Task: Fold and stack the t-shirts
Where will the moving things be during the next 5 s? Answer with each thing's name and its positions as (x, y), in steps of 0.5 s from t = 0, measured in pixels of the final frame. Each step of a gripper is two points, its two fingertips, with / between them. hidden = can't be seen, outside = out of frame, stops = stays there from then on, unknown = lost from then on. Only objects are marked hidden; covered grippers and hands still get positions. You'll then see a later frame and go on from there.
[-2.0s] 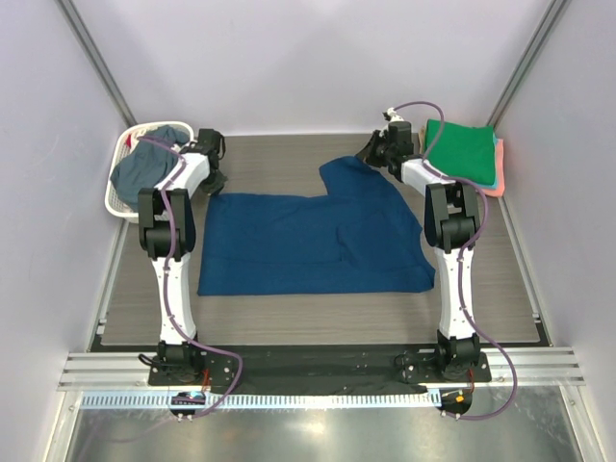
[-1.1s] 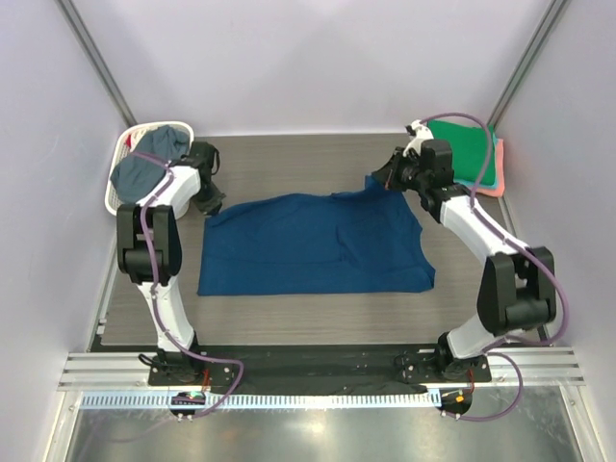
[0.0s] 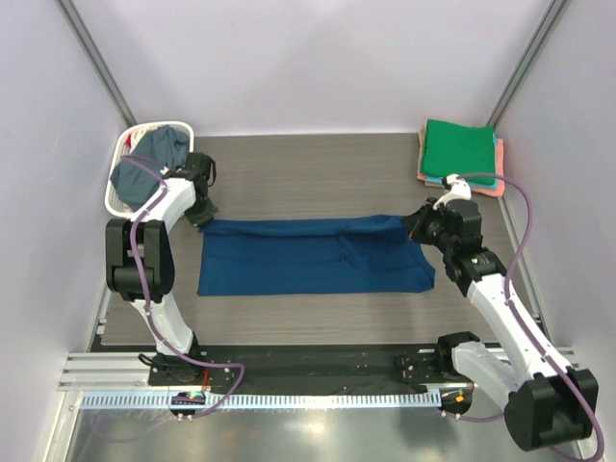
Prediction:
dark blue printed t-shirt: (317, 256) (316, 256) (316, 256) (320, 245) (322, 235) (326, 233) stops
robot's left gripper: (204, 226)/(204, 226) (192, 224)/(201, 217) (235, 233)/(242, 230) (250, 247)/(256, 243) (301, 299)/(308, 295) (287, 295)/(295, 292) (272, 296)/(281, 292) (275, 310)/(282, 307) (280, 312)/(287, 310) (283, 318)/(290, 316) (278, 319)/(289, 315)
robot's right gripper: (405, 219)/(405, 219) (411, 237)/(426, 247) (375, 247)/(391, 258) (335, 181)/(348, 190) (301, 156)/(312, 163) (314, 154)/(327, 161) (315, 145)/(330, 153) (354, 175)/(375, 184) (367, 303)/(386, 310) (364, 307)/(370, 310) (365, 309)/(368, 310)

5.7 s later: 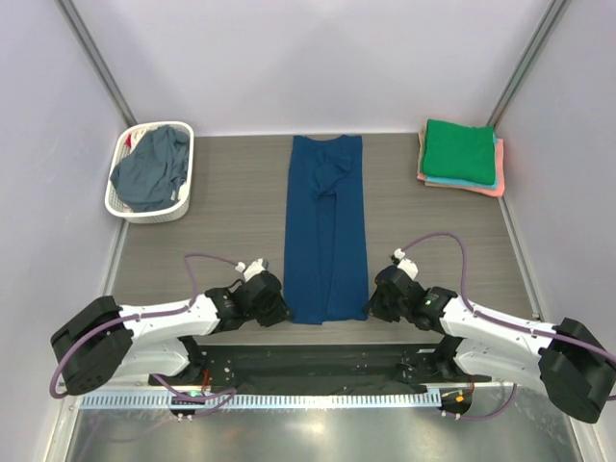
dark blue printed t-shirt: (326, 230) (326, 221) (326, 210) (325, 199) stops
robot's left gripper: (290, 315)/(292, 314) (288, 310)/(288, 310) (291, 241)/(291, 241) (292, 206)/(292, 206) (288, 200)/(293, 198) (261, 193)/(274, 186) (270, 244)/(282, 239) (278, 245)/(288, 239) (277, 250)/(286, 245) (282, 253)/(294, 248) (288, 251)/(296, 247)
robot's right gripper: (365, 310)/(366, 310) (369, 307)/(369, 307) (367, 237)/(367, 237) (369, 206)/(369, 206) (361, 198)/(364, 199) (368, 178)/(384, 186) (356, 236)/(371, 241) (359, 246)/(372, 250) (360, 247)/(369, 251) stops

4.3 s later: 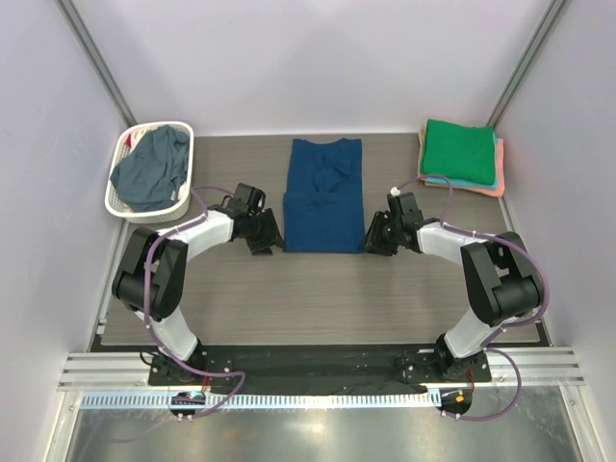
dark blue printed t-shirt: (325, 196) (325, 196) (325, 197) (325, 200) (324, 218) (324, 239) (327, 242) (326, 236) (324, 227) stops
robot's left gripper: (274, 252)/(286, 247) (288, 252)/(297, 248) (288, 250)/(295, 247) (290, 249)/(290, 249) (291, 270)/(291, 270) (284, 275)/(285, 275) (284, 244)/(284, 244) (285, 215)/(285, 215) (282, 199)/(287, 195) (272, 211)/(286, 204) (297, 253)/(307, 249)
robot's right gripper: (360, 248)/(368, 251) (361, 249)/(367, 251) (362, 250)/(365, 251) (365, 253)/(365, 253) (375, 259)/(375, 259) (381, 266)/(381, 266) (383, 234)/(383, 234) (373, 202)/(373, 202) (358, 185)/(371, 191) (351, 200)/(367, 207) (336, 242)/(346, 248)

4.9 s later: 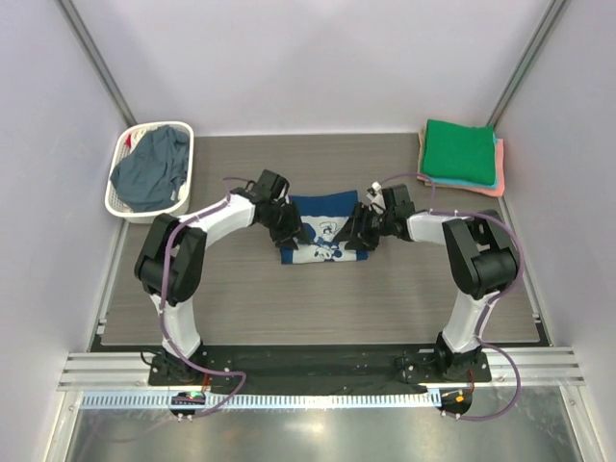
dark blue printed t-shirt: (323, 228) (317, 228) (317, 228) (317, 228) (313, 232) (365, 195) (399, 169) (423, 150) (447, 131) (451, 139) (451, 146)
robot's left gripper: (300, 247)/(309, 242) (282, 246)/(296, 243) (237, 231)/(260, 230) (208, 260)/(234, 257) (200, 261)/(228, 257) (198, 261)/(226, 256) (201, 260)/(230, 255) stops
robot's right gripper: (335, 240)/(346, 246) (344, 248)/(358, 255) (356, 207)/(377, 216) (342, 200)/(359, 208) (339, 216)/(340, 217) (375, 175)/(376, 176) (439, 132)/(440, 132) (463, 103)/(463, 103) (468, 97)/(469, 97) (476, 101)/(476, 102) (480, 125)/(481, 125)

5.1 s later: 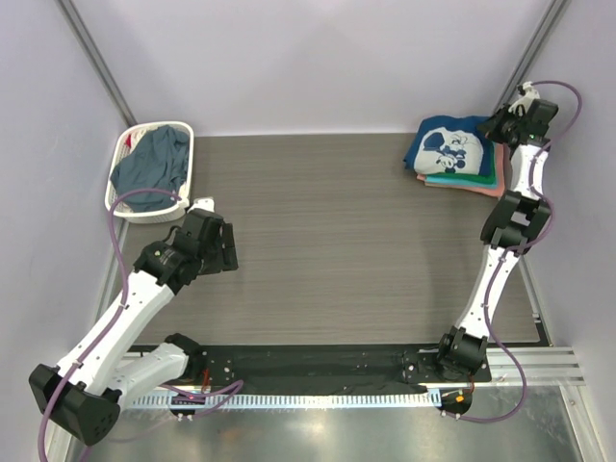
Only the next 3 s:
dark blue printed t-shirt: (450, 147) (450, 147) (450, 147) (450, 147) (464, 155) stops
robot's left gripper: (205, 263)/(233, 259) (204, 262)/(232, 258) (203, 260)/(230, 256) (203, 260)/(231, 255) (203, 260)/(231, 255) (202, 259)/(231, 255) (193, 259)/(230, 253)
robot's right gripper: (477, 127)/(478, 128) (472, 135)/(489, 140) (513, 89)/(537, 100) (437, 137)/(451, 148) (470, 149)/(480, 165) (460, 89)/(470, 107) (333, 215)/(352, 218)

